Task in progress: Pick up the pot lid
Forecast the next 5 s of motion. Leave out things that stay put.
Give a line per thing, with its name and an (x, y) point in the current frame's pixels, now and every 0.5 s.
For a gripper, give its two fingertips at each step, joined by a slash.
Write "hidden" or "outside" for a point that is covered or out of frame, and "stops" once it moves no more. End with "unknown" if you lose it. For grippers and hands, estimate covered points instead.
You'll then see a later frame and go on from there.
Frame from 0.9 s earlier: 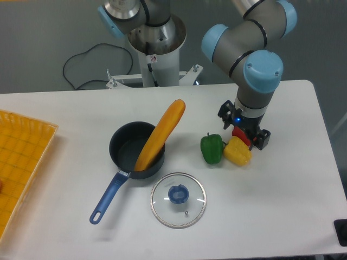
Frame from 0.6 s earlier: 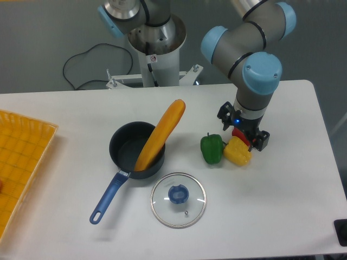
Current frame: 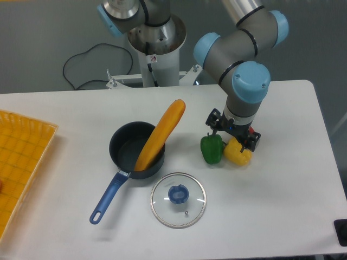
gripper: (242, 149)/(216, 134) (241, 151)/(213, 138) (223, 165)/(194, 157) (207, 174)/(177, 171) (198, 185)/(168, 185) (197, 187)/(167, 186) (196, 192)/(166, 191) (192, 196)/(163, 195) (189, 196)/(166, 195) (185, 196)/(171, 196) (186, 192)/(172, 192)

